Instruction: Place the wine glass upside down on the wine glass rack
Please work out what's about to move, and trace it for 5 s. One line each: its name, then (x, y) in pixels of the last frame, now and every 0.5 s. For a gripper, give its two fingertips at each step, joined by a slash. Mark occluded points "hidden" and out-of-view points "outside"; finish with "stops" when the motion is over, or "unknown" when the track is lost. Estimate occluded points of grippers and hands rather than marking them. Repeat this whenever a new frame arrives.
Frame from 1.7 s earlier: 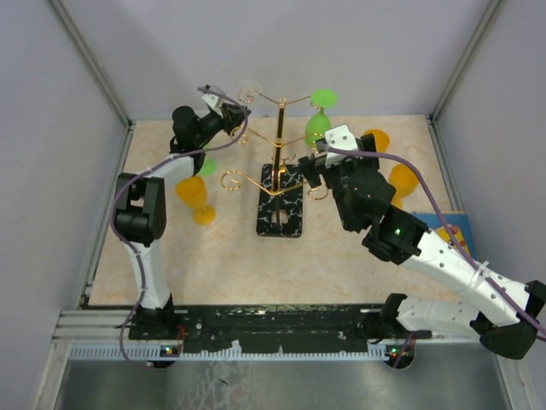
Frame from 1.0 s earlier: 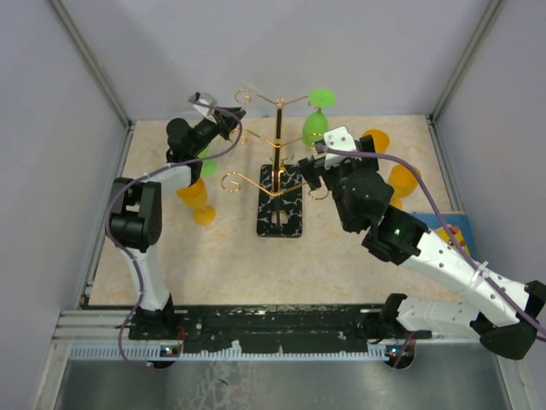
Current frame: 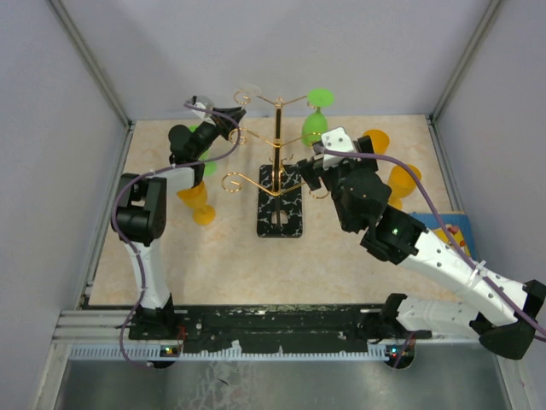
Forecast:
robot's left gripper: (242, 109)/(243, 110) (244, 108)/(245, 109) (243, 104)/(244, 105) (239, 104)/(240, 105) (243, 114)/(244, 115) (233, 106)/(250, 121) (218, 97)/(237, 114) (188, 95)/(214, 104) (180, 107)/(206, 106) (177, 125)/(195, 123) (186, 135)/(190, 134)
robot's right gripper: (315, 156)/(354, 141) (315, 155)/(354, 141) (314, 155)/(353, 140) (315, 155)/(354, 140) (314, 155)/(353, 140) (313, 155)/(352, 140) (312, 157)/(351, 142) (311, 161)/(349, 146) (316, 163)/(355, 150) (318, 167)/(357, 155) (318, 167)/(357, 155)

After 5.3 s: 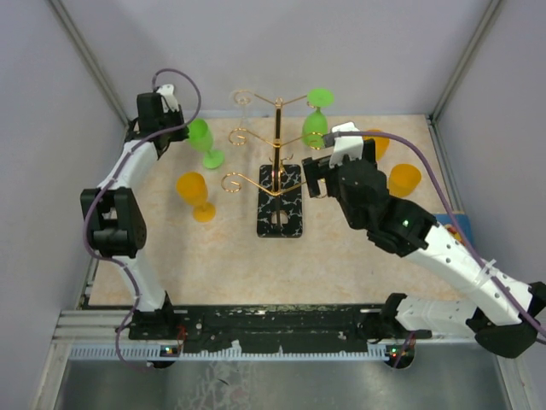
green wine glass: (204, 142) (200, 95) (207, 95) (225, 103) (243, 114) (252, 119) (259, 119) (262, 111) (264, 109) (267, 115) (283, 109)
robot's left gripper: (187, 130)/(187, 130) (182, 86)/(182, 86) (171, 87)/(171, 87) (201, 112)/(201, 112) (214, 124)/(214, 124) (221, 127)/(221, 127) (231, 129)/(231, 129) (240, 131)/(240, 131) (244, 133)/(244, 133) (249, 134)/(250, 135) (235, 135)/(270, 158)
robot's right gripper: (313, 167)/(352, 155) (275, 160)/(310, 149) (285, 99)/(306, 101) (274, 100)/(275, 107) (267, 102)/(266, 108) (263, 101)/(262, 106) (261, 97)/(260, 99) (261, 87)/(261, 88) (261, 85)/(261, 86) (262, 83)/(262, 83) (276, 84)/(277, 84)

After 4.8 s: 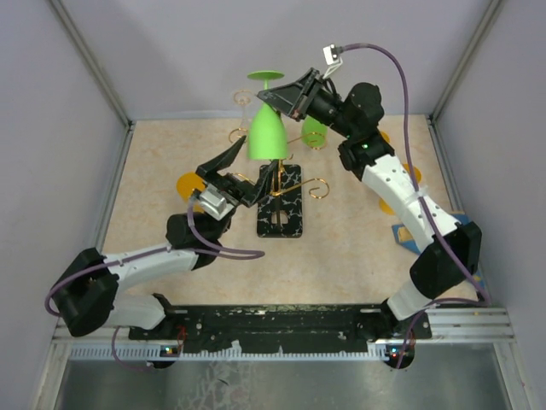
green wine glass: (267, 122) (304, 97) (357, 117) (362, 168) (349, 177) (331, 175) (317, 172) (308, 167) (307, 163) (311, 160) (318, 163)
robot's left gripper: (246, 136)/(276, 157) (231, 124)/(267, 145) (214, 62)/(248, 75) (195, 90)/(225, 95) (192, 99)/(222, 104) (190, 101)/(220, 106) (190, 102)/(220, 106) stops
robot's right gripper: (260, 93)/(261, 93) (301, 65)/(303, 65) (362, 89)/(365, 89) (362, 143)/(365, 143) (349, 157)/(351, 156) (325, 158)/(327, 157) (314, 157)/(316, 156) (306, 154)/(308, 152) (301, 147)/(303, 145) (310, 142)/(312, 141) (319, 150)/(321, 148)

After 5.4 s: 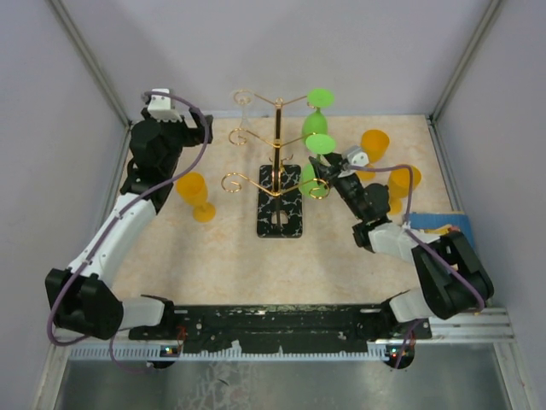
orange wine glass: (195, 196) (195, 196) (195, 196) (198, 196) (201, 196) (189, 157) (176, 112) (186, 88) (228, 98) (234, 104) (238, 112)
robot's left gripper: (179, 115)/(209, 115) (155, 128)/(188, 125) (164, 165)/(196, 165) (169, 180)/(199, 181) (180, 188)/(184, 188) (176, 182)/(176, 182) (150, 104)/(150, 104) (165, 93)/(165, 93) (200, 108)/(200, 108) (205, 116)/(205, 116) (211, 124)/(211, 124)
robot's right gripper: (310, 155)/(321, 149) (318, 165)/(344, 153) (341, 175)/(370, 171) (357, 171)/(386, 170) (357, 173)/(387, 172) (358, 169)/(388, 169) (338, 162)/(367, 162) (309, 114)/(330, 115) (282, 98)/(293, 102) (257, 102)/(265, 106) (248, 96)/(253, 97)

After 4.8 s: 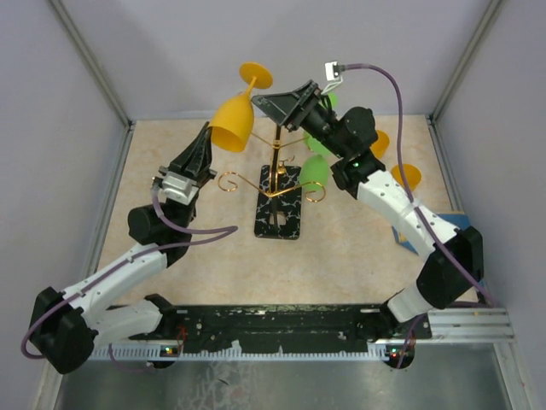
orange wine glass: (238, 110) (240, 115) (241, 117) (246, 109) (250, 103) (257, 107) (272, 114) (309, 149) (334, 189) (335, 221) (327, 229)
robot's left gripper: (211, 123)/(211, 123) (211, 125)/(211, 125) (212, 131)/(212, 131) (225, 130)/(225, 130) (234, 129)/(234, 129) (234, 128)/(240, 131) (221, 136)/(257, 154) (215, 108)/(253, 123) (216, 113)/(253, 127) (216, 116)/(252, 129) (217, 120)/(253, 131)
robot's right gripper: (252, 98)/(257, 100) (244, 97)/(249, 98) (238, 93)/(241, 93) (239, 84)/(243, 85) (240, 74)/(243, 75) (239, 74)/(240, 74) (254, 86)/(256, 86) (300, 119)/(301, 118) (319, 160)/(320, 159) (318, 204)/(319, 202) (312, 211)/(313, 210)

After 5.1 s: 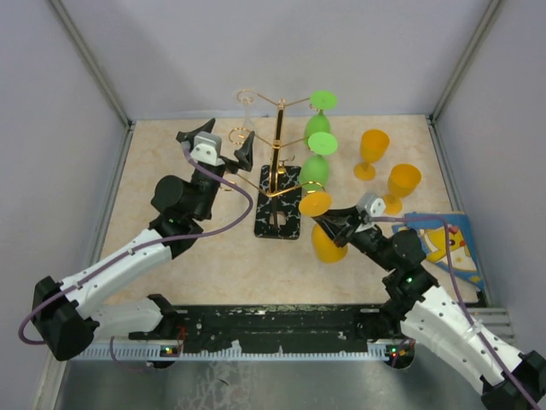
orange wine glass: (325, 229) (318, 223) (310, 217) (306, 211) (312, 204) (320, 209) (313, 211) (316, 210) stops
robot's left gripper: (216, 119)/(253, 131) (216, 122)/(252, 133) (212, 123)/(249, 132) (210, 122)/(247, 131) (210, 122)/(246, 131) (210, 122)/(246, 131) (210, 124)/(246, 132) stops
robot's right gripper: (313, 210)/(314, 209) (311, 206)/(312, 205) (304, 202)/(305, 201) (299, 195)/(300, 194) (310, 184)/(311, 183) (319, 191)/(320, 190) (306, 197)/(310, 193) (313, 206)/(330, 194) (336, 210)/(359, 203) (363, 192)/(388, 194) (370, 143)/(392, 145)

